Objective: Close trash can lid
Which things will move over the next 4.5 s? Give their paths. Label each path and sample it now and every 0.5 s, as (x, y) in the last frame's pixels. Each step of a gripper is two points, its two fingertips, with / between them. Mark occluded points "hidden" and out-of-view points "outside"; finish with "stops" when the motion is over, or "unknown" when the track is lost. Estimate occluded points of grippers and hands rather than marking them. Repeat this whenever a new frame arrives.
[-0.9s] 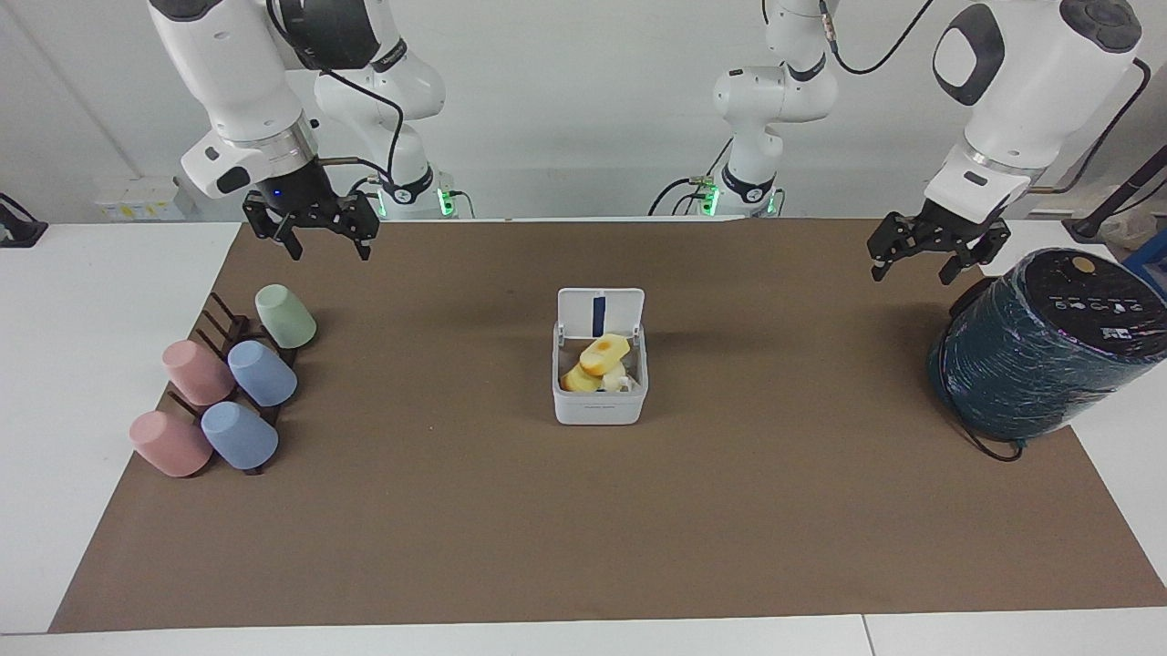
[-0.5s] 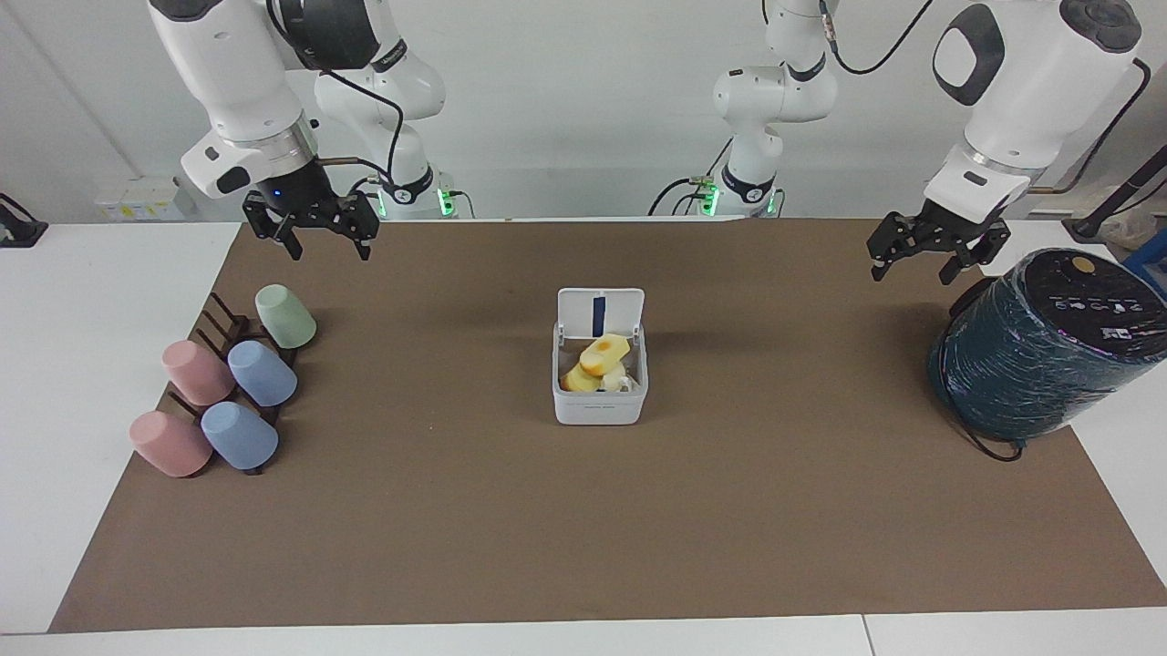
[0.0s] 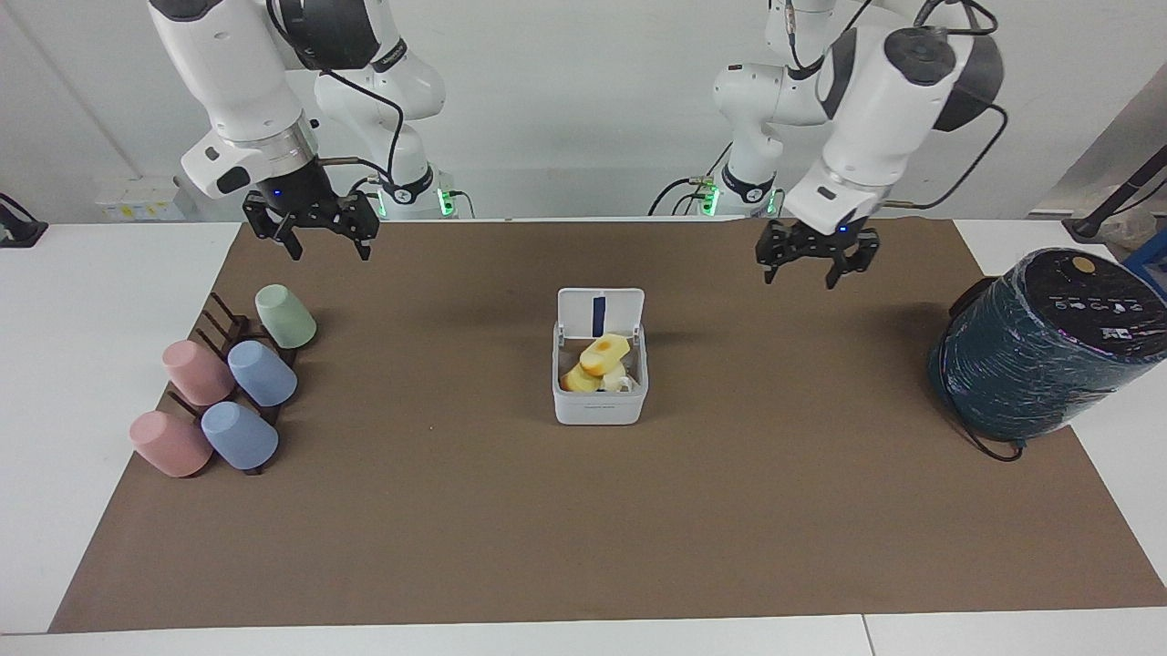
white trash can lid: (600, 312) (600, 312) (599, 319) (598, 333) (598, 352) stops
right gripper: (768, 282)/(830, 288) (696, 277)/(727, 279) (642, 301)/(657, 301) (614, 331)/(622, 332) (611, 363)/(618, 365) (607, 370)/(614, 372) (634, 358)/(642, 360) (739, 339)/(750, 339) (852, 298)/(877, 301) (878, 276)/(940, 281)

